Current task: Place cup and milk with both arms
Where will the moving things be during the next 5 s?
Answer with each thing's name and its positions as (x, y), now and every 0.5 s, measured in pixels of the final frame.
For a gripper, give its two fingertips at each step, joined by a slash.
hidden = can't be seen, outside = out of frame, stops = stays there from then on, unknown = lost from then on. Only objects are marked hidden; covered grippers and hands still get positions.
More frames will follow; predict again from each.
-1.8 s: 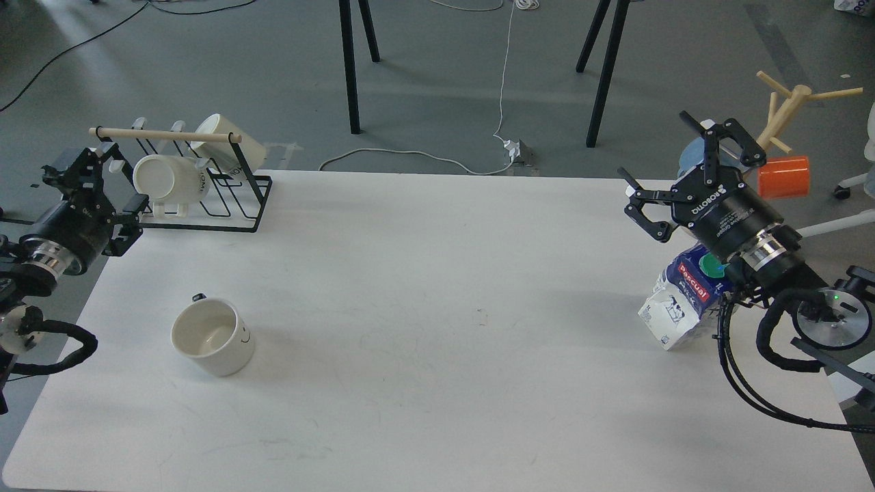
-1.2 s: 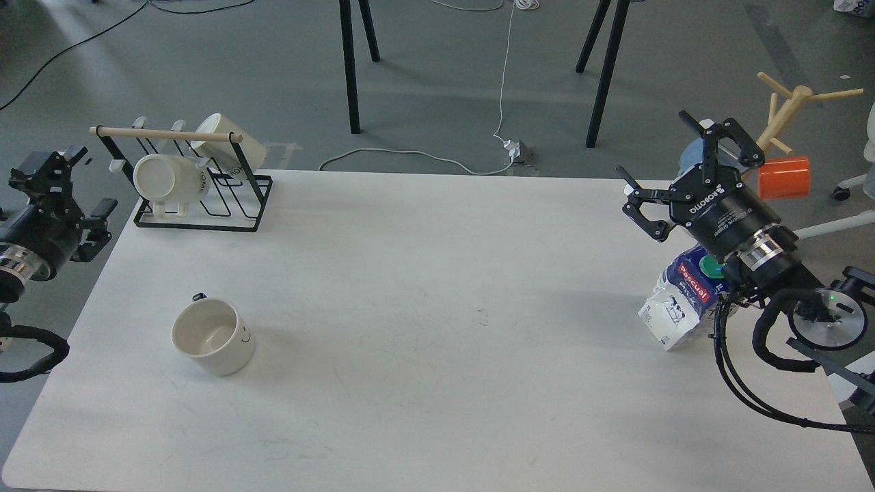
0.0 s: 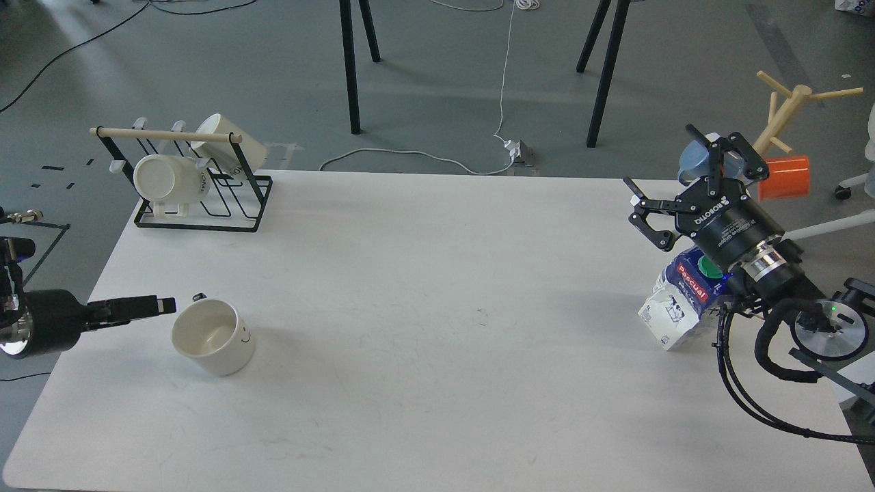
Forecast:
white smiley mug: (213, 336) (213, 336) (215, 334) (217, 332) (319, 296) (408, 302) (437, 326) (446, 336) stops
robot's left gripper: (158, 304)/(115, 313) (181, 318)/(140, 328) (194, 340)/(171, 343) (185, 325)/(183, 326) (273, 272)/(271, 272) (392, 299)/(390, 299) (414, 313)/(407, 312) (420, 313)/(403, 311) (362, 228)/(343, 256) (261, 202)/(269, 246) (261, 213)/(267, 258)
robot's right gripper: (683, 138)/(626, 185) (682, 144)/(626, 190) (684, 144)/(628, 189) (683, 149)/(627, 194) (731, 101)/(664, 144) (738, 95)/(668, 135) (734, 98)/(665, 138) (732, 109)/(664, 149) (863, 52)/(774, 96) outside (851, 387)/(784, 406)

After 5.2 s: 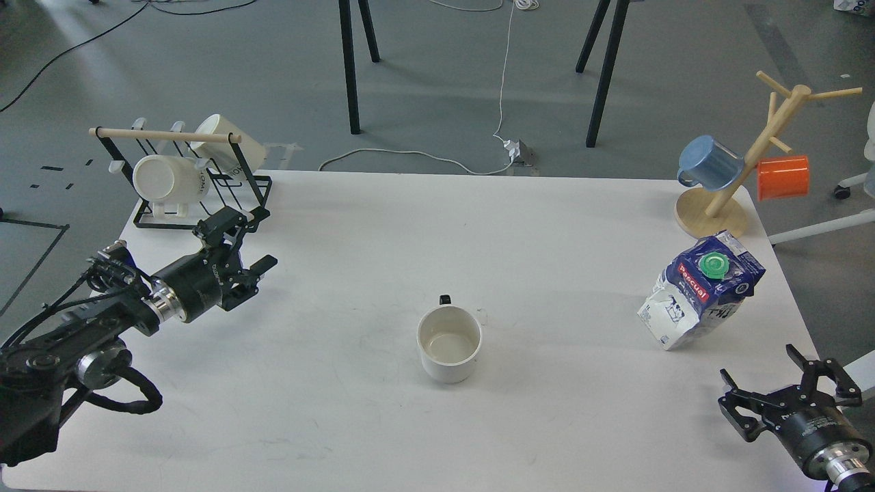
blue and white milk carton: (699, 290) (699, 290) (698, 290) (674, 290) (644, 290) (563, 299) (543, 309) stops
robot's left gripper: (260, 222)/(266, 266) (256, 233)/(261, 277) (248, 246)/(253, 290) (244, 249)/(249, 292) (242, 252)/(246, 296) (241, 254)/(245, 298) (240, 254)/(244, 298) (239, 254)/(243, 298) (240, 254)/(245, 297) (238, 247)/(243, 291) (237, 233)/(242, 277)
robot's right gripper: (784, 356)/(724, 378) (726, 329)/(670, 351) (717, 304)/(660, 323) (681, 309)/(659, 315) (639, 303)/(617, 310) (558, 309)/(537, 319) (542, 320)/(516, 335) (560, 327)/(511, 356) (582, 352)/(533, 383) (765, 311)/(706, 343) (732, 124)/(675, 172)

